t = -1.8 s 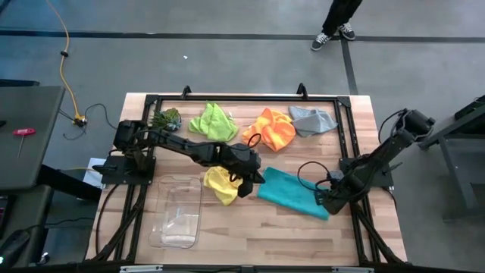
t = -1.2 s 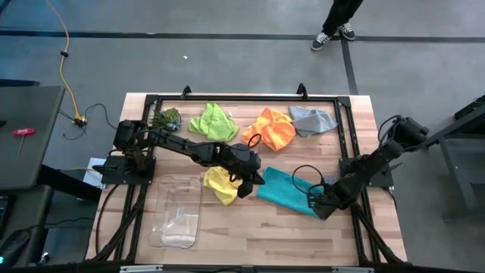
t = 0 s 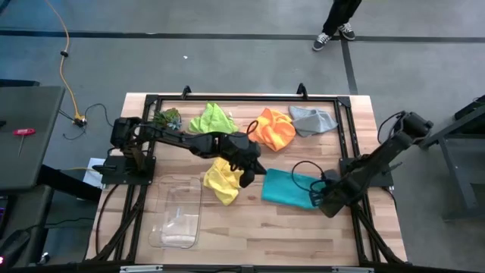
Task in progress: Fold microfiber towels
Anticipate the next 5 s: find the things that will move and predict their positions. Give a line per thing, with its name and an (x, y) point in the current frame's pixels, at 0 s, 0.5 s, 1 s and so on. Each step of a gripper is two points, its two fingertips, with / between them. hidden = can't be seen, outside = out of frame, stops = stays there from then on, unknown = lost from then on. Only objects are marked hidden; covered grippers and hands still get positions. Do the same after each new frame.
teal microfiber towel: (293, 188) (287, 187) (281, 185) stops
robot's left gripper: (266, 174)/(266, 174) (259, 181)/(259, 181) (256, 188)/(256, 188) stops
robot's right gripper: (324, 196)/(324, 196) (306, 191)/(306, 191) (294, 188)/(294, 188) (289, 187)/(289, 187) (291, 186)/(291, 186) (282, 181)/(288, 179) (284, 180)/(292, 177) (296, 186)/(304, 183) (297, 190)/(298, 190) (293, 169)/(293, 169) (298, 157)/(299, 156)

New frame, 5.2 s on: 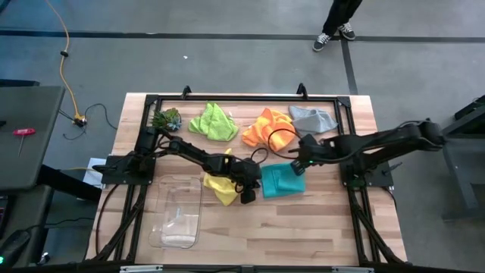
robot's left gripper: (259, 186)/(259, 186) (257, 170)/(257, 170) (269, 183)/(269, 183) (290, 185)/(290, 185) (285, 188)/(285, 188) (283, 190)/(283, 190) (282, 195)/(282, 195) (282, 184)/(282, 184) (274, 176)/(274, 178) (282, 157)/(286, 164) (275, 160)/(281, 166)
robot's right gripper: (298, 158)/(299, 157) (306, 167)/(314, 160) (306, 176)/(311, 172) (305, 172)/(308, 168) (301, 170)/(304, 166) (300, 159)/(302, 155) (300, 150)/(303, 146) (301, 154)/(304, 150) (300, 160)/(303, 157) stops

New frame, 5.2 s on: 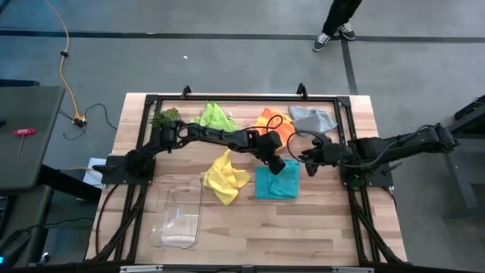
teal microfiber towel: (277, 180) (277, 180) (276, 180) (276, 180) (267, 182) stops
robot's left gripper: (276, 158)/(281, 165) (273, 146)/(276, 152) (265, 134)/(265, 134) (262, 147)/(262, 147) (259, 156)/(259, 156) (264, 164)/(267, 168) (275, 167)/(280, 173) (277, 167)/(278, 168) (277, 164)/(277, 164) (273, 176)/(273, 177) (272, 175)/(272, 175)
robot's right gripper: (298, 156)/(301, 153) (291, 175)/(292, 174) (292, 182)/(292, 182) (300, 179)/(300, 179) (284, 180)/(284, 180) (283, 180)/(283, 180) (282, 180)/(282, 180) (281, 180)/(281, 180) (282, 179)/(282, 179) (294, 167)/(294, 167) (297, 163)/(297, 163)

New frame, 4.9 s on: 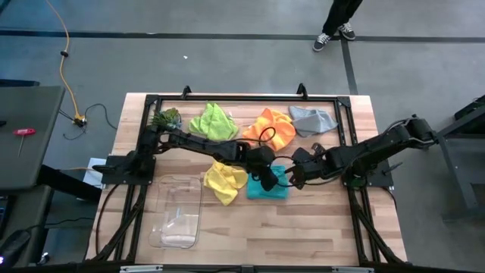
robot's left gripper: (272, 176)/(272, 176) (267, 177)/(267, 177) (265, 171)/(265, 171) (262, 168)/(264, 170) (259, 155)/(264, 161) (264, 158)/(267, 164) (273, 172)/(274, 175) (286, 189)/(286, 189) (282, 188)/(282, 188) stops
robot's right gripper: (297, 164)/(297, 164) (298, 162)/(298, 162) (298, 162)/(298, 162) (298, 162)/(298, 162) (298, 162)/(298, 162) (290, 165)/(290, 165) (291, 173)/(291, 173) (290, 177)/(290, 177) (285, 175)/(285, 175) (280, 156)/(280, 156) (288, 157)/(288, 157)

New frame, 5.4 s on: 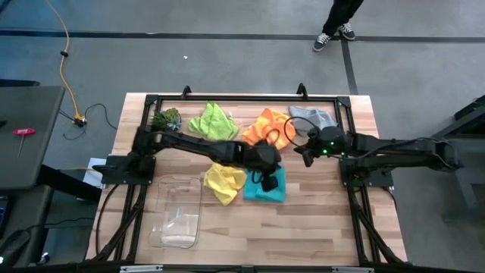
robot's left gripper: (280, 166)/(280, 166) (260, 160)/(261, 165) (264, 167)/(261, 175) (264, 164)/(261, 172) (262, 166)/(261, 174) (256, 172)/(258, 179) (262, 163)/(266, 167) (266, 163)/(269, 167) (264, 166)/(267, 171) (264, 166)/(267, 171) (266, 165)/(267, 165)

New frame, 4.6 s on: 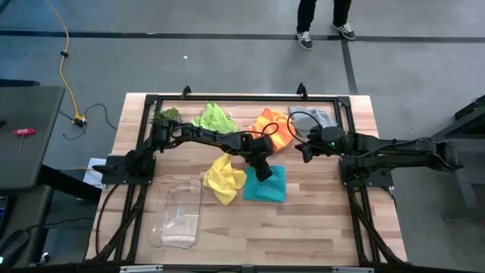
teal microfiber towel: (264, 184) (264, 183) (264, 182) (263, 180) (263, 180) (263, 180) (263, 180) (265, 179) (275, 175) (282, 173) (286, 173)
robot's left gripper: (265, 166)/(267, 169) (266, 164)/(266, 164) (256, 171)/(256, 171) (254, 168)/(254, 168) (250, 162)/(253, 167) (250, 143)/(255, 152) (243, 150)/(244, 150) (233, 155)/(233, 155) (233, 157)/(233, 157) (233, 156)/(233, 156) (251, 163)/(251, 163)
robot's right gripper: (295, 147)/(295, 147) (295, 147)/(295, 147) (295, 148)/(295, 148) (295, 148)/(295, 148) (295, 148)/(295, 148) (289, 150)/(289, 150) (281, 176)/(281, 176) (265, 176)/(265, 176) (273, 173)/(273, 173) (290, 171)/(290, 171) (298, 163)/(298, 163)

